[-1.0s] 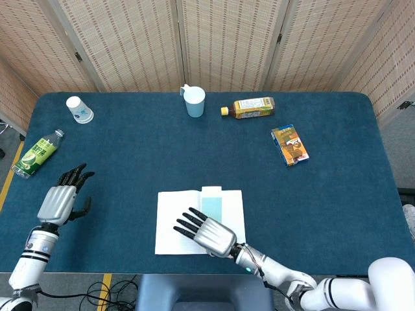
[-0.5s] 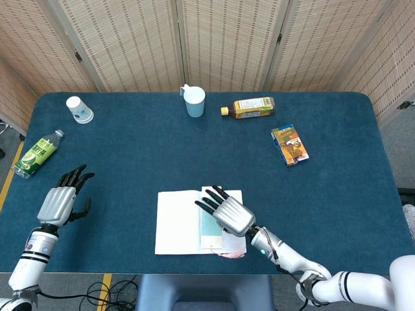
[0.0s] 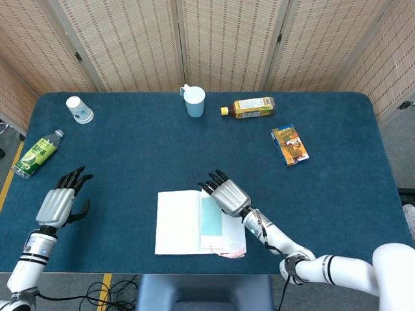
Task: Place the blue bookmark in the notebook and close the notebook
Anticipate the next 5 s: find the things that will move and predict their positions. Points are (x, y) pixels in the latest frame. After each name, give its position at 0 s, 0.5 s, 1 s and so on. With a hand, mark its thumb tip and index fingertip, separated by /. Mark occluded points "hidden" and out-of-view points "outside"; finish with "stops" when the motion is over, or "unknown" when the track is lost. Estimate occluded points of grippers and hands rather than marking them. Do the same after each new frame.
left robot hand: (88, 200)/(93, 176) (87, 202)/(91, 178) (88, 202)/(93, 178) (91, 202)/(96, 178) (89, 202)/(94, 178) (91, 202)/(97, 178) (110, 216)/(120, 191) (130, 240)/(148, 216) (150, 246)/(169, 229) (159, 250)/(178, 236) (167, 250)/(187, 235)
right robot hand: (213, 199)/(198, 183) (211, 193)/(201, 179) (211, 197)/(201, 185) (212, 199)/(201, 186) (216, 209)/(198, 194) (229, 226)/(209, 209) (293, 224)/(277, 194) (337, 232)/(331, 194) (340, 232)/(335, 194) (342, 233)/(338, 195) (346, 233)/(342, 194)

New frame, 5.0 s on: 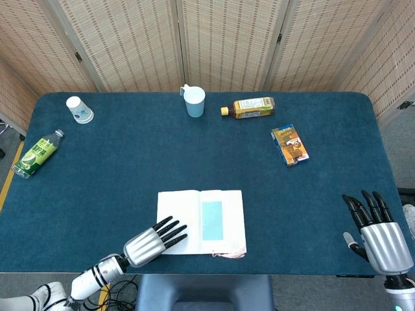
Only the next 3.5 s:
white notebook with yellow spine: (200, 222) (200, 222) (202, 220) (203, 219) (207, 220) (220, 222) (223, 224) (223, 225)
left robot hand: (167, 250)/(187, 235) (170, 247)/(191, 233) (171, 247)/(183, 235) (174, 245)/(185, 235) (182, 246)/(193, 238) (201, 249)/(214, 245) (216, 245)/(237, 232) (189, 225)/(206, 197)
right robot hand: (346, 233)/(342, 194) (347, 233)/(344, 194) (348, 233)/(346, 195) (349, 234)/(347, 195) (351, 235)/(350, 197) (356, 237)/(357, 198) (359, 237)/(361, 198) (359, 238)/(361, 199)

